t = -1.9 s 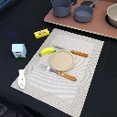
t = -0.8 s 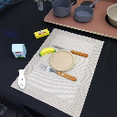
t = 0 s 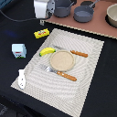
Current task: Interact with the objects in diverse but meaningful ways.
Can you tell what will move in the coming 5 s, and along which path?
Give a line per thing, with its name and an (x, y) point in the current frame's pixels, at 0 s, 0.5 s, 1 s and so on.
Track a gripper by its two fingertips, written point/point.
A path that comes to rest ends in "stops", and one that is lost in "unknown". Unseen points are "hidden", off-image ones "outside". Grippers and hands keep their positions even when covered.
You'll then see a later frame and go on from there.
yellow toy butter block: (42, 34) (42, 34) (42, 34) (42, 33) (44, 31) (46, 27) (52, 25) (58, 28) (63, 35) (68, 41) (69, 41)
gripper: (43, 21)/(45, 12) (42, 26)/(40, 17) (43, 32)/(39, 23) (43, 36)/(40, 28) (44, 31)/(42, 28) (48, 24)/(45, 22) (54, 21)/(51, 19) (60, 25)/(57, 23) (65, 32)/(62, 30) (70, 39)/(67, 36) (73, 40)/(69, 35)

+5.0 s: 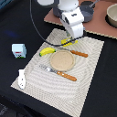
gripper: (73, 40)/(69, 35) (72, 35)/(66, 27) (59, 41)/(55, 31) (43, 47)/(42, 36) (30, 51)/(38, 40) (21, 50)/(37, 44) (11, 46)/(28, 41) (9, 44)/(27, 43) (9, 43)/(27, 44) (8, 43)/(26, 43) (8, 43)/(25, 44)

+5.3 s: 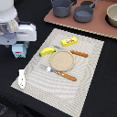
light blue toy milk carton: (19, 51) (19, 51) (19, 51) (19, 49) (24, 45) (32, 40) (37, 39) (39, 41) (39, 45) (41, 53) (41, 69)
gripper: (8, 44)/(25, 45) (9, 46)/(25, 47) (12, 46)/(22, 47) (13, 46)/(23, 46) (15, 37)/(26, 37) (25, 34)/(36, 33) (29, 34)/(41, 32) (30, 39)/(39, 33) (29, 40)/(40, 35) (32, 50)/(43, 45) (33, 66)/(44, 61)

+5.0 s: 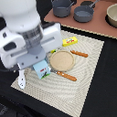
light blue toy milk carton: (41, 69) (43, 75) (44, 79) stops
gripper: (33, 66)/(44, 61) (36, 79)/(46, 73) (40, 81)/(53, 69) (41, 76)/(56, 62) (33, 76)/(46, 62) (17, 80)/(31, 67) (12, 82)/(29, 71) (14, 82)/(31, 76) (10, 83)/(28, 77) (9, 83)/(27, 77) (10, 83)/(27, 77)

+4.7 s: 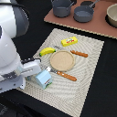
white and blue toy fish: (22, 79) (22, 79) (23, 78) (26, 77) (32, 65) (42, 58) (52, 52) (61, 47) (63, 50) (64, 53) (63, 57)
gripper: (10, 83)/(27, 77) (10, 83)/(27, 77) (18, 81)/(28, 77) (21, 80)/(27, 78) (28, 69)/(35, 66) (42, 51)/(48, 48) (54, 48)/(59, 45) (60, 50)/(65, 46) (63, 51)/(67, 48) (62, 56)/(66, 53) (61, 60)/(66, 57)

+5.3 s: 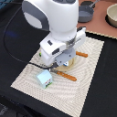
yellow toy butter block: (69, 41) (69, 41) (69, 41) (69, 41) (69, 41) (69, 41) (69, 41) (69, 41) (70, 40) (72, 38) (72, 33)
gripper: (61, 61)/(68, 56) (62, 52)/(76, 44) (70, 39)/(82, 30) (75, 35)/(80, 24) (75, 37)/(76, 26) (70, 39)/(69, 28) (70, 42)/(68, 31) (69, 44)/(67, 35) (68, 42)/(67, 38) (74, 38)/(73, 34) (75, 32)/(74, 28)

